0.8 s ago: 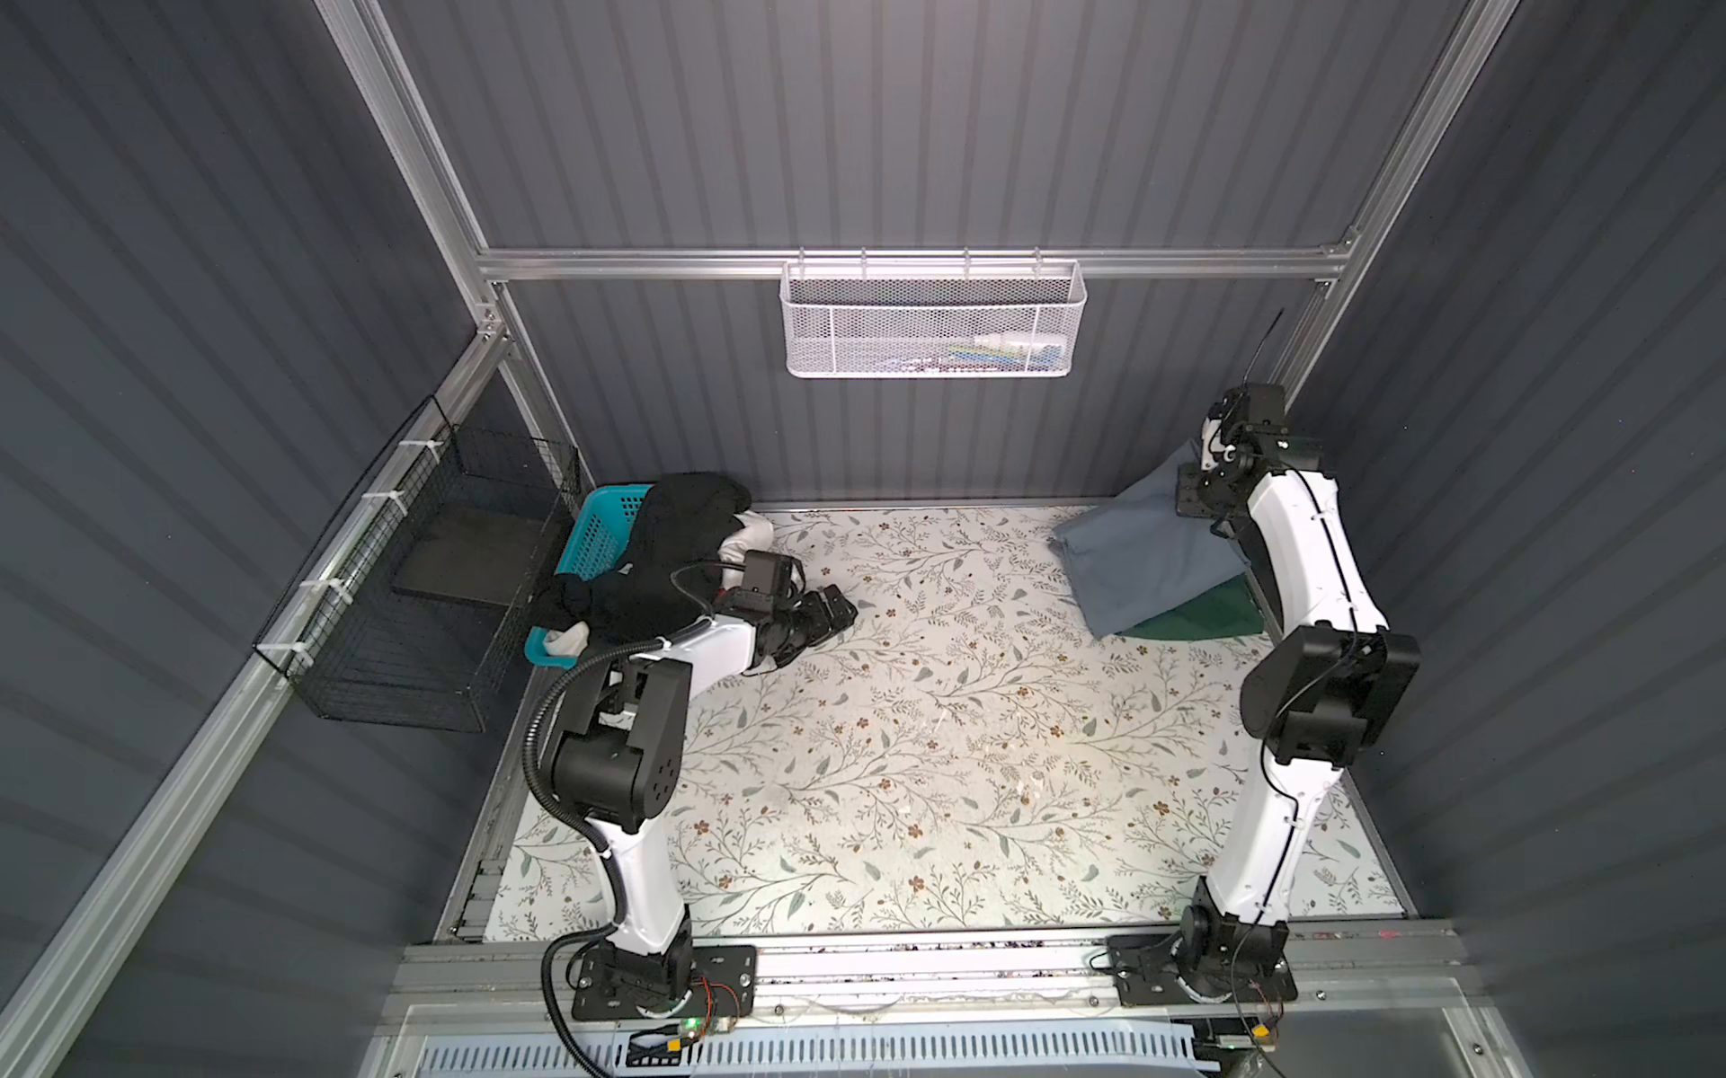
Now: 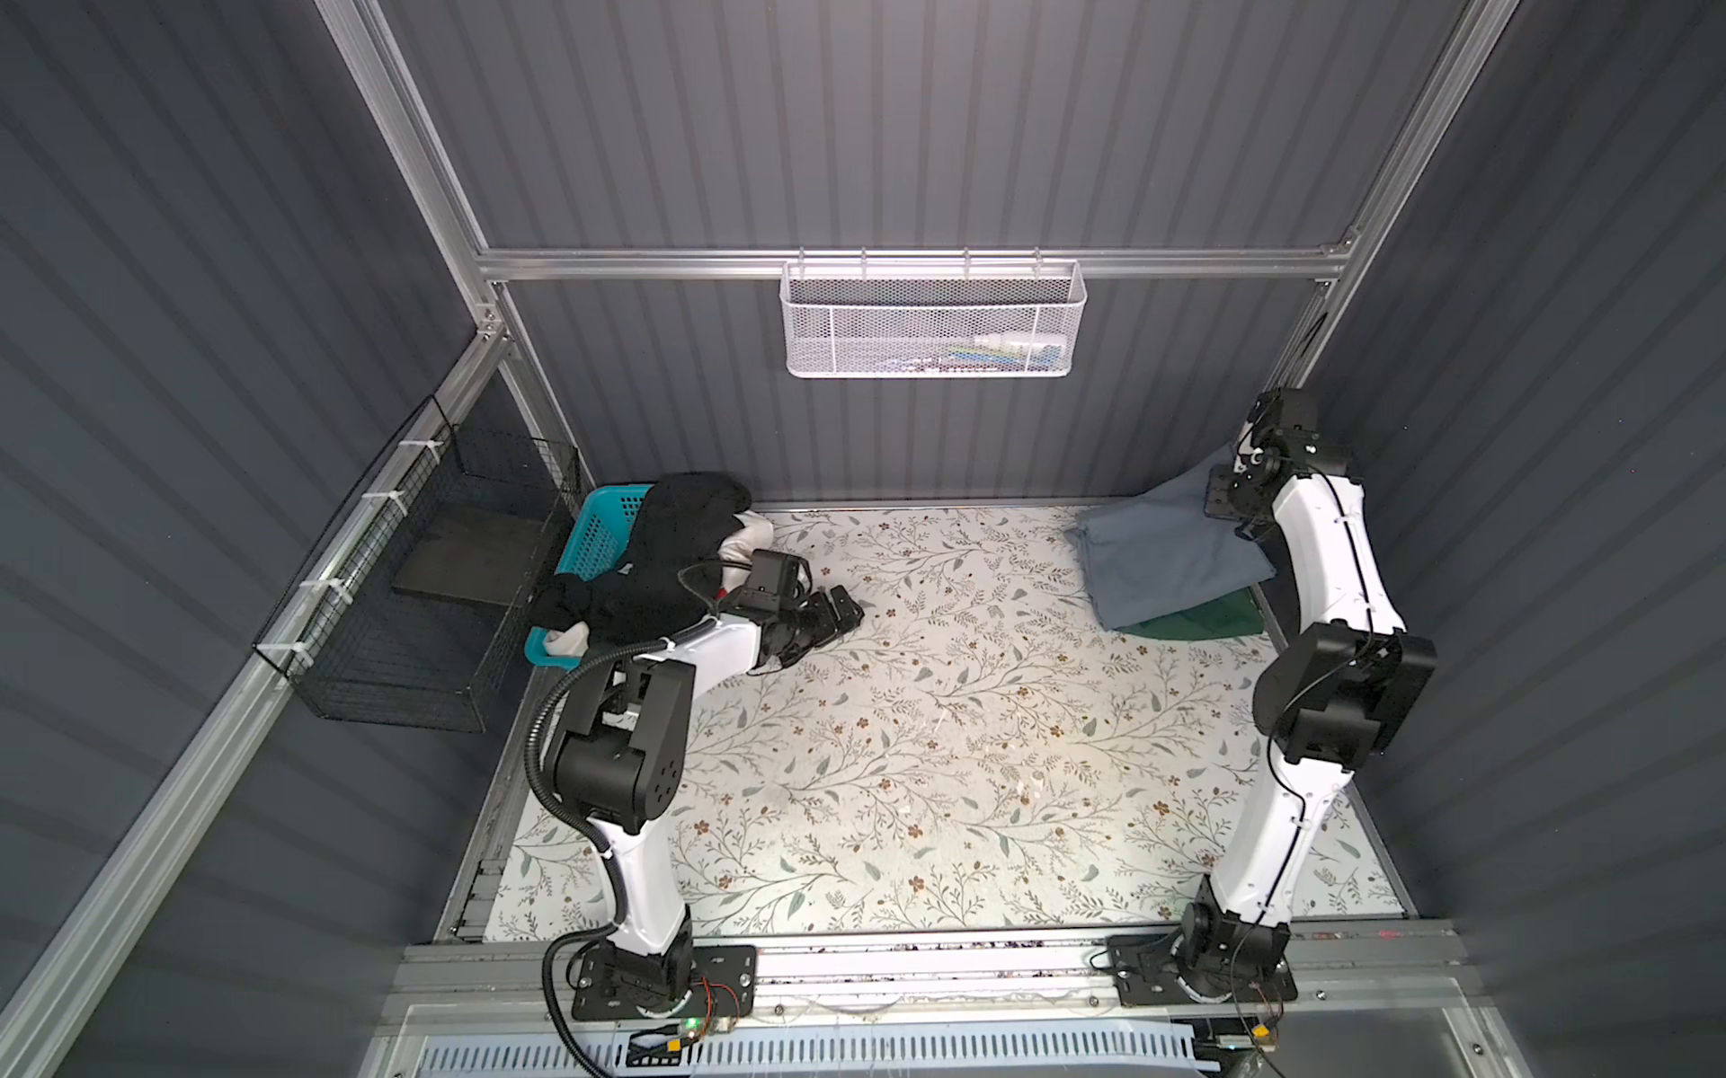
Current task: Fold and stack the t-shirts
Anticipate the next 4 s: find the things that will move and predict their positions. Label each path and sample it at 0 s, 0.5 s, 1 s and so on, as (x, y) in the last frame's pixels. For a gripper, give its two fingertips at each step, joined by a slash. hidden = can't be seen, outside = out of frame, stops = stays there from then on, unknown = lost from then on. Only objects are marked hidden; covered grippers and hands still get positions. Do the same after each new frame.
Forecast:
blue-grey folded t-shirt: (1168, 550) (1163, 562) (1157, 575) stops
left gripper: (841, 588)/(860, 617) (845, 580)/(862, 611) (848, 573)/(864, 605) (826, 578)/(841, 615) (775, 632)/(783, 674) (745, 654)/(763, 678) (729, 656)/(751, 670) stops
right gripper: (1214, 485)/(1211, 504) (1186, 502)/(1180, 526) (1158, 518)/(1149, 547) (1141, 549)/(1128, 583) (1135, 621)/(1117, 656) (1137, 634)/(1120, 665) (1149, 637)/(1133, 668) (1135, 636)/(1124, 670) (1127, 636)/(1119, 671)

